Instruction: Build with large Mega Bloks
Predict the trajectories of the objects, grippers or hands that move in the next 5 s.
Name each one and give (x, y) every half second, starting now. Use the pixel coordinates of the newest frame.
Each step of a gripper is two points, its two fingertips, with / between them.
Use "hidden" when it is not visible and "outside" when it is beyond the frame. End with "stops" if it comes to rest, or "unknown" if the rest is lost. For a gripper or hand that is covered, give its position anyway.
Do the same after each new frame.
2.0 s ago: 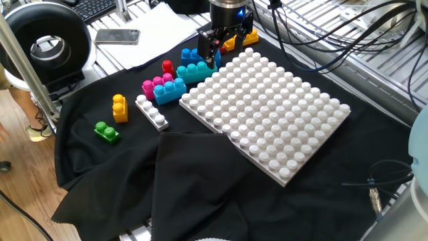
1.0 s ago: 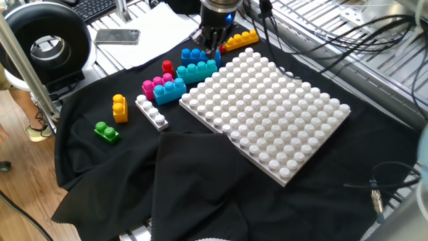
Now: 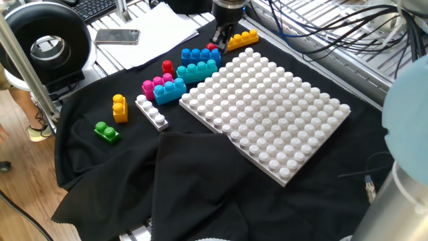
gripper: (221, 52)/(222, 52) (220, 52)/(222, 50) (228, 44)/(230, 27) (235, 33)/(233, 14) (235, 28)/(234, 11) (238, 26)/(235, 9) (241, 26)/(236, 10) (242, 28)/(236, 11) (240, 33)/(235, 18) (235, 37)/(230, 23) (231, 39)/(227, 23)

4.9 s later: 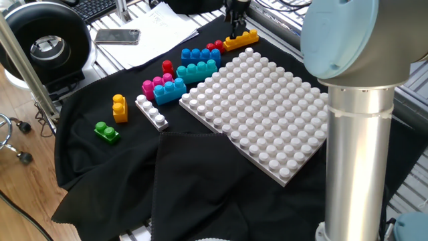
long yellow four-stud block: (241, 40) (241, 40) (241, 40) (241, 40) (241, 40) (241, 40) (242, 38) (244, 36) (245, 34) (247, 30) (251, 36)
gripper: (232, 39)/(227, 23) (230, 40)/(226, 24) (231, 40)/(227, 25) (233, 41)/(228, 26) (236, 47)/(229, 32) (239, 51)/(231, 37) (238, 52)/(231, 41) (236, 51)/(233, 45) (236, 42)/(236, 41) (237, 33)/(237, 33) (241, 35)/(241, 35)

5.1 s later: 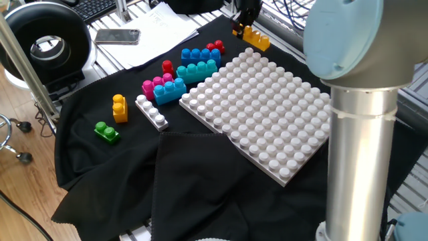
long yellow four-stud block: (251, 37) (251, 37) (254, 42) (256, 49) (257, 52) (259, 49) (261, 48) (261, 52) (263, 57) (267, 57) (267, 56)
gripper: (242, 36)/(242, 36) (241, 34)/(241, 34) (246, 40)/(246, 40) (247, 47)/(247, 46) (247, 52)/(247, 52) (250, 48)/(251, 48) (252, 47)/(252, 46) (252, 51)/(253, 51) (256, 56)/(256, 56) stops

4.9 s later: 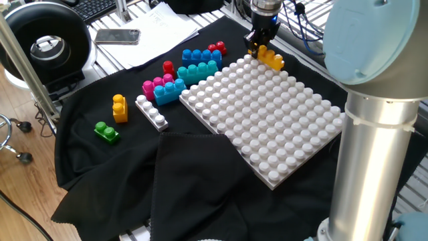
gripper: (257, 55)/(257, 55) (255, 55)/(256, 55) (254, 49)/(260, 45) (254, 49)/(259, 46) (252, 52)/(257, 49) (253, 54)/(258, 51) (252, 56)/(261, 50) (251, 56)/(261, 49) (249, 52)/(259, 45) (250, 48)/(258, 43) (255, 47)/(257, 45)

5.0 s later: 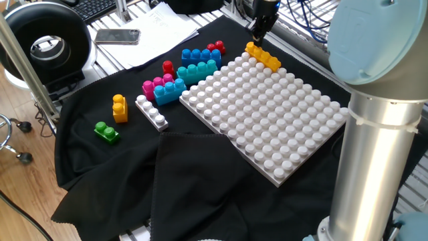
gripper: (255, 46)/(257, 46) (256, 47)/(257, 47) (256, 50)/(256, 50) (258, 51)/(258, 51) (261, 51)/(261, 51) (261, 52)/(262, 51) (263, 52)/(263, 52) (251, 46)/(258, 39) (239, 49)/(238, 32) (236, 52)/(227, 34) (231, 54)/(219, 38)

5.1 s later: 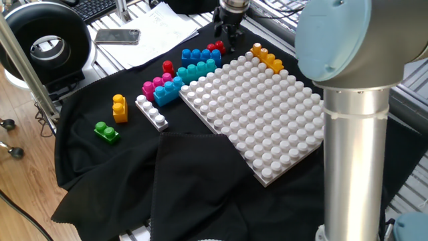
red two-stud block: (216, 49) (216, 49) (222, 44) (230, 37) (238, 33) (244, 38) (246, 50) (246, 56) (245, 59) (243, 60) (242, 61)
gripper: (229, 55)/(217, 39) (223, 58)/(211, 44) (220, 54)/(217, 51) (227, 43)/(227, 42) (236, 37)/(236, 37) (244, 42)/(244, 42) (246, 53)/(247, 53) (247, 58)/(247, 58) (245, 61)/(246, 61) (242, 63)/(243, 62) (241, 65)/(241, 65)

